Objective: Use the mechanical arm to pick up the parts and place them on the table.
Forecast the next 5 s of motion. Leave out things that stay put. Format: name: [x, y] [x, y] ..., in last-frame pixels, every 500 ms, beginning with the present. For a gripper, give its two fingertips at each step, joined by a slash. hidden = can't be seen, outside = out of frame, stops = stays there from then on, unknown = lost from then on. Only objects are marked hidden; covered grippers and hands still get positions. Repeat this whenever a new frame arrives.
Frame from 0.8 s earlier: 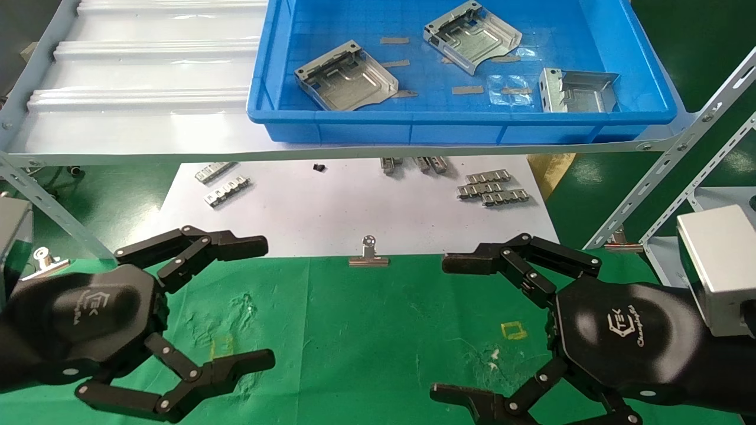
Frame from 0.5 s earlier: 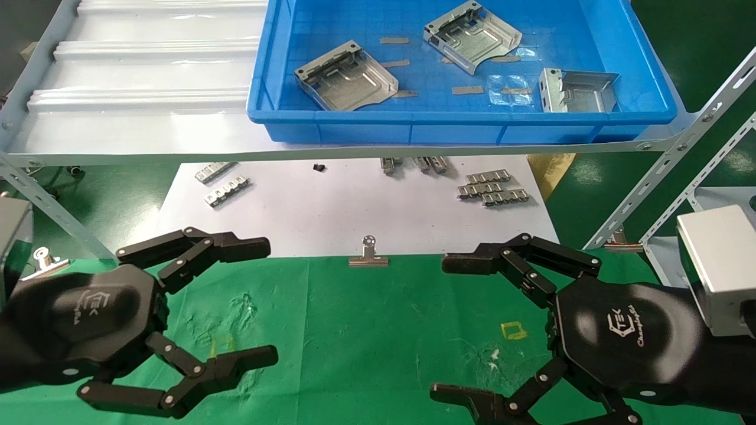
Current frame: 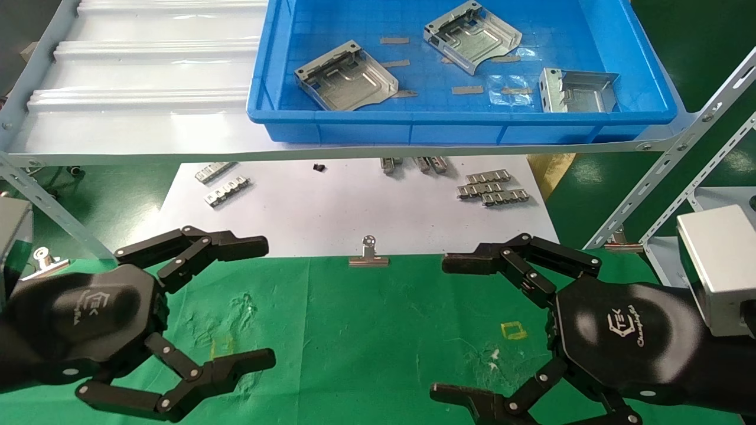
silver metal housing: [472, 37] [472, 37] [472, 37] [472, 37] [472, 37] [472, 37] [472, 37] [472, 37] [472, 37] [455, 30] [434, 22]
robot's left gripper: [254, 302]/[247, 221] [255, 301]/[248, 221] [263, 286]/[257, 230] [268, 266]/[266, 245] [268, 257]/[268, 252] [268, 257]/[268, 253] [268, 261]/[267, 249] [266, 278]/[261, 235] [258, 297]/[250, 224] [254, 303]/[246, 220] [253, 305]/[245, 219]
robot's right gripper: [446, 406]/[448, 298] [446, 406]/[448, 298] [446, 406]/[448, 298] [447, 387]/[451, 283] [432, 150]/[459, 90] [416, 55]/[453, 22] [425, 63]/[461, 38] [432, 66]/[458, 49] [438, 65]/[449, 59] [440, 53]/[442, 51] [416, 58]/[417, 56]

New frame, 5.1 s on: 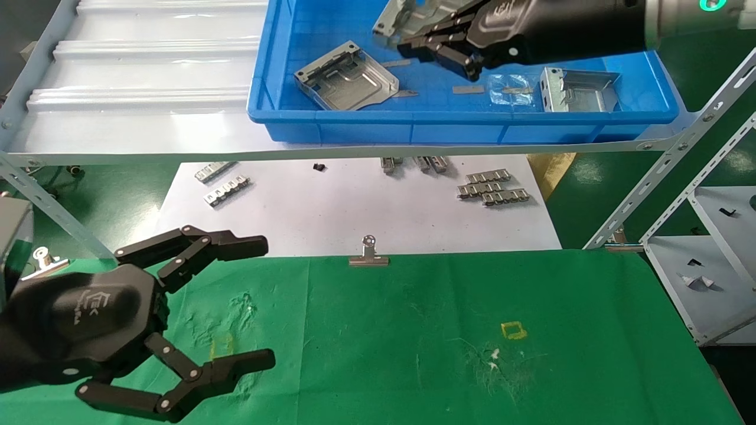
silver metal housing: [430, 20] [458, 83] [481, 177] [497, 294] [512, 338] [523, 319] [526, 308] [526, 308] [526, 308] [526, 308] hidden
robot's right gripper: [415, 68]/[416, 65] [454, 127]/[455, 124] [485, 258]/[484, 255] [508, 377]/[507, 374] [525, 389]/[524, 386] [533, 362]/[532, 359] [531, 352]/[529, 347] [506, 339]/[501, 317] [497, 346]/[488, 300] [459, 365]/[453, 303] [430, 371]/[429, 300]

